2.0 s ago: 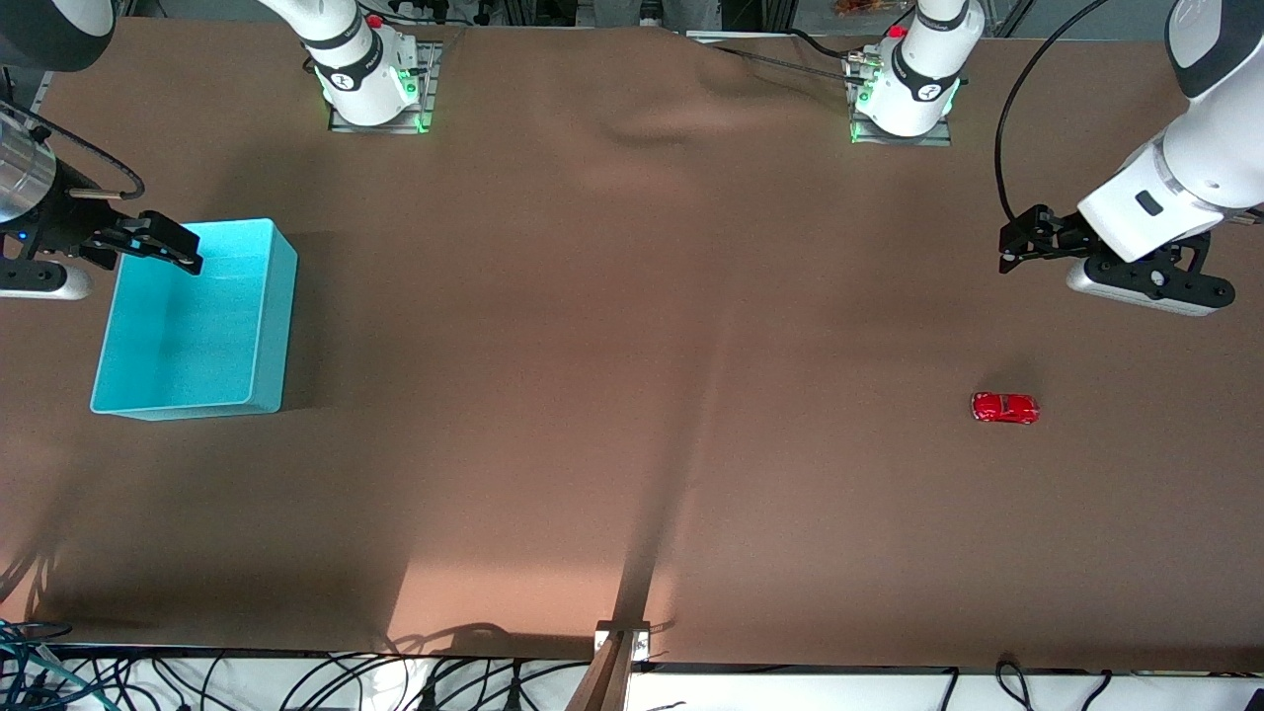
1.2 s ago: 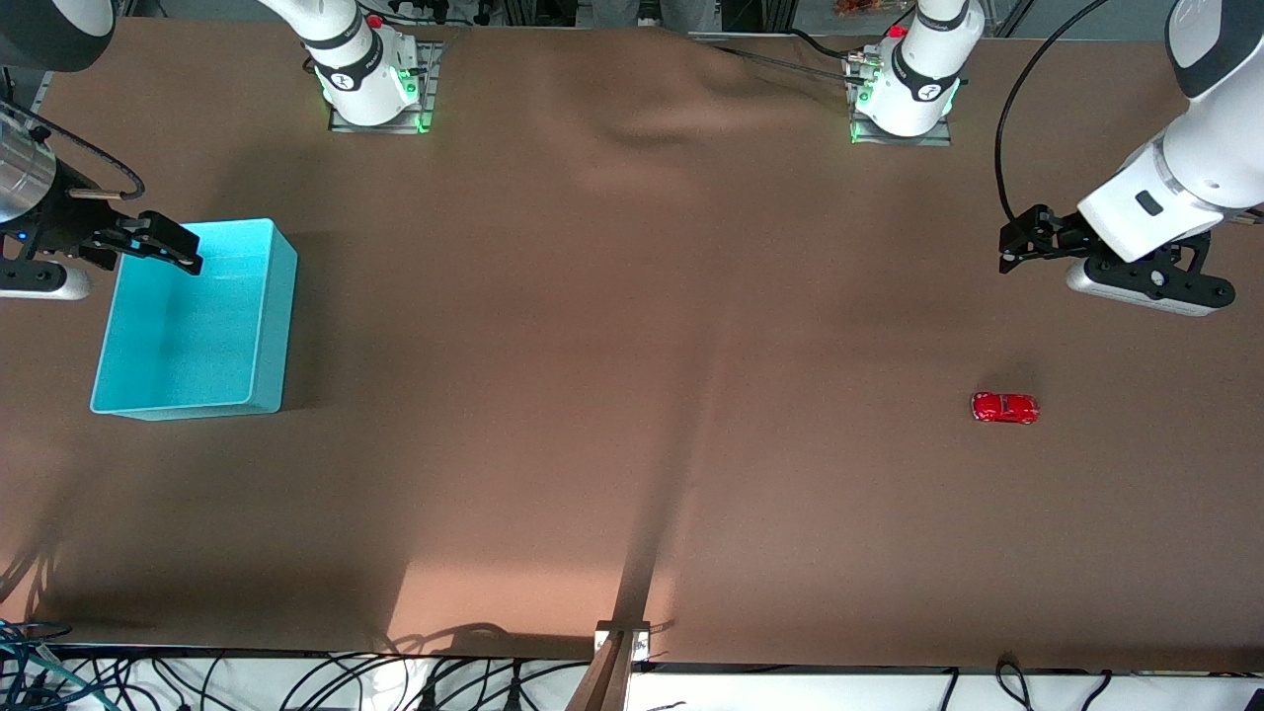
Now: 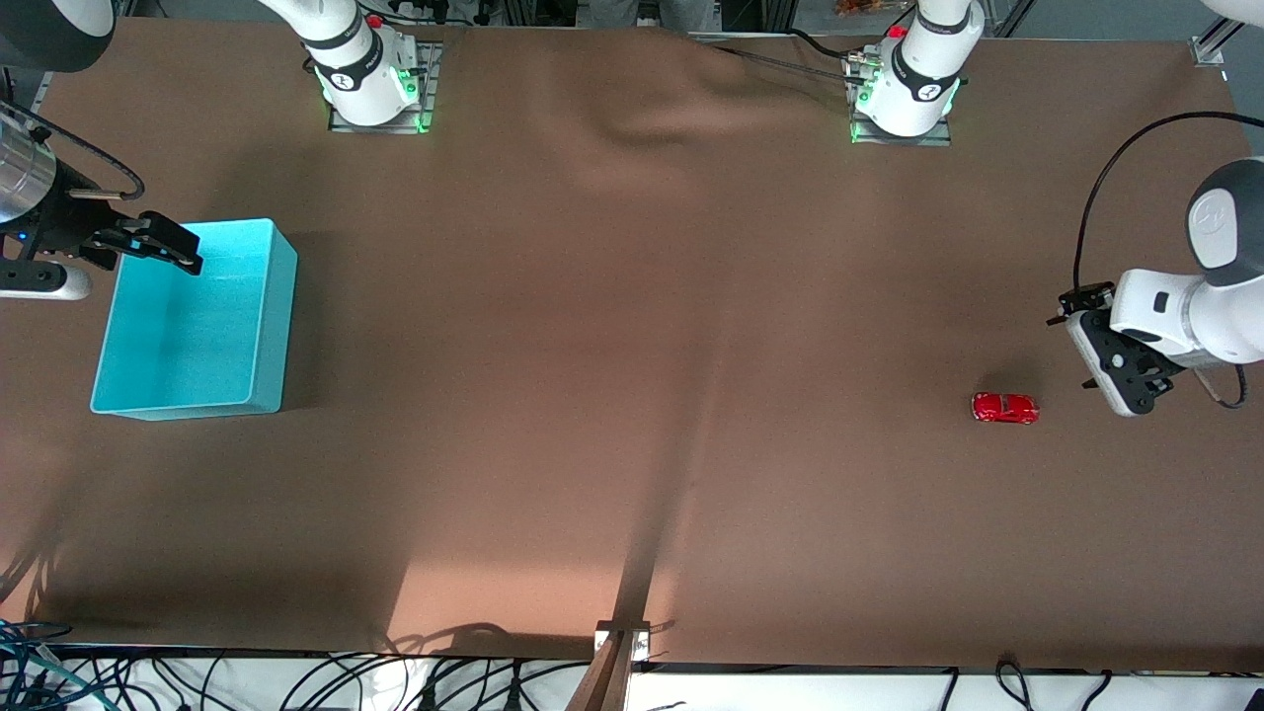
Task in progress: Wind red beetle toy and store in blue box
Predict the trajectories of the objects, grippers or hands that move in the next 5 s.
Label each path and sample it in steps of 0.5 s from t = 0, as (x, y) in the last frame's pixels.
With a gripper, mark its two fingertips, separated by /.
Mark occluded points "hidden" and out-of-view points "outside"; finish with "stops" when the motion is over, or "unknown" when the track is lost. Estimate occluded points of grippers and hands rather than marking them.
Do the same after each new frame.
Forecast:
red beetle toy car: (1003, 407) (1003, 407) (1003, 407) (1003, 406) (1003, 405) (1009, 405) (1040, 405) (1078, 407) (1069, 407) (1006, 405) (816, 398)
robot's left gripper: (1050, 334)/(1076, 393) (1029, 370)/(1042, 424) (1014, 375)/(1018, 426) (1012, 384)/(1013, 426) (1007, 394)/(1007, 417) (1012, 394)/(1012, 417) (1065, 397)/(1067, 420) (1081, 398)/(1083, 421) (1076, 387)/(1078, 428) (1082, 386)/(1085, 435) (1093, 395)/(1098, 444)

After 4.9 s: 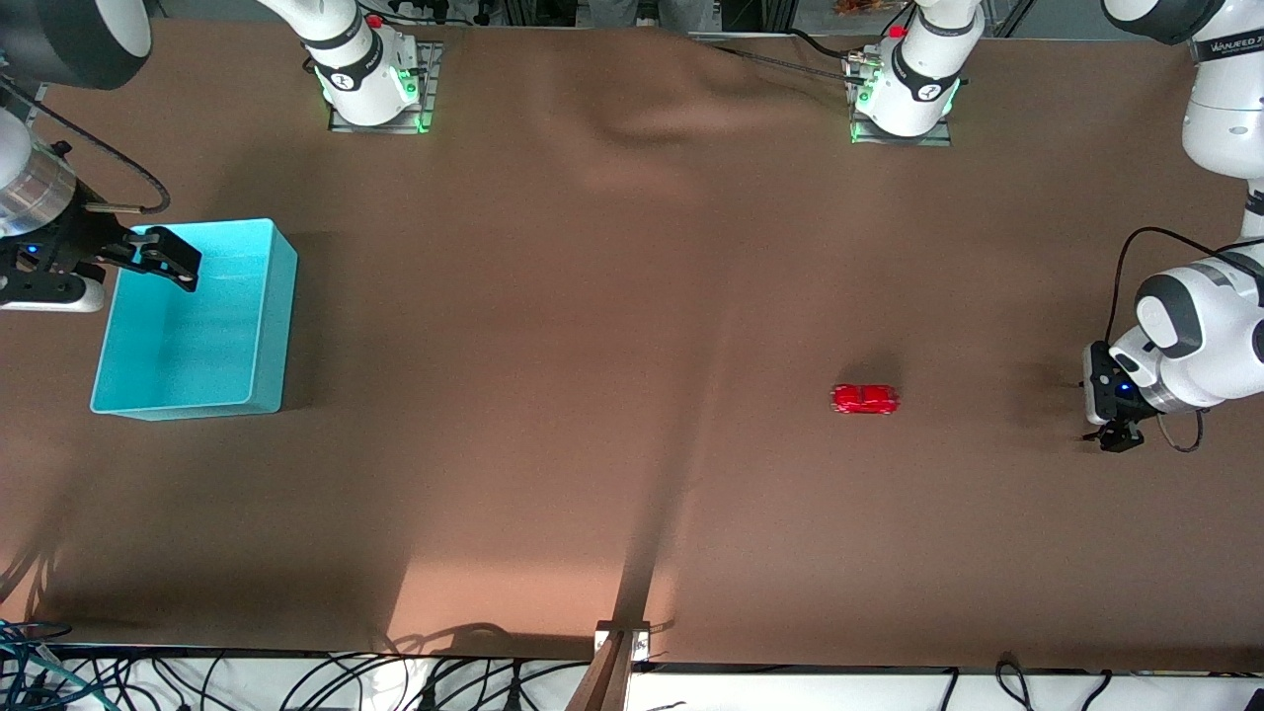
red beetle toy car: (865, 399) (618, 393) (468, 394) (350, 395) (322, 397) (318, 397) (318, 397) (319, 397) (321, 396) (334, 400) (295, 378)
robot's left gripper: (1089, 392)/(1093, 441) (1115, 412)/(1123, 465) (1130, 407)/(1143, 464) (1130, 392)/(1151, 453) (1121, 388)/(1160, 449) (1100, 352)/(1163, 398) (1059, 295)/(1132, 309) (1003, 247)/(1079, 259) (1018, 239)/(1099, 250) (1021, 221)/(1101, 233) (1028, 218)/(1109, 235)
robot's right gripper: (114, 284)/(199, 287) (107, 283)/(193, 287) (93, 277)/(176, 284) (107, 278)/(190, 283) (169, 312)/(245, 309) (223, 366)/(276, 324) (256, 412)/(278, 359) (310, 424)/(319, 373) (324, 407)/(328, 371) (345, 412)/(347, 388) (285, 385)/(287, 356)

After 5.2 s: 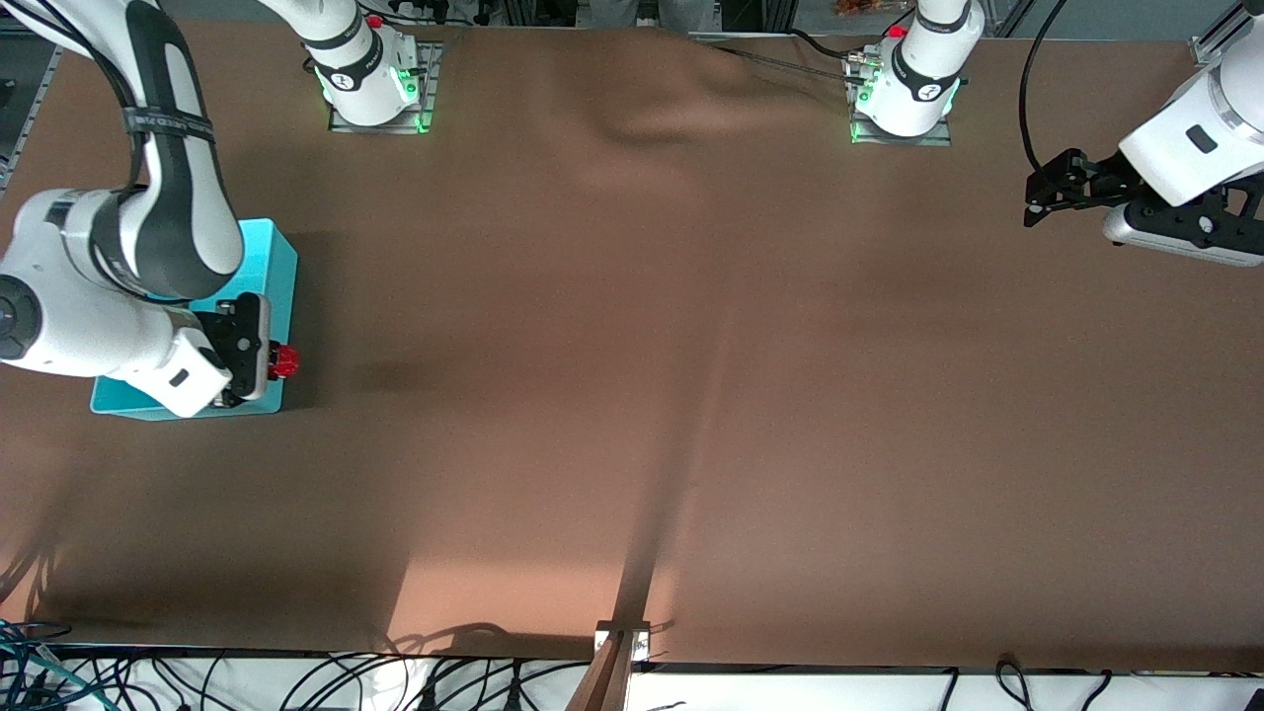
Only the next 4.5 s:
red beetle toy car: (265, 361) (180, 306) (192, 282) (209, 270) (224, 273) stops
robot's right gripper: (241, 357)/(243, 328) (178, 312)/(177, 284) (204, 290)/(203, 265) (221, 279)/(223, 255) (227, 295)/(230, 250) (190, 332)/(192, 274) (162, 317)/(200, 263) (164, 276)/(234, 261) (163, 243)/(240, 238) (144, 259)/(222, 256)

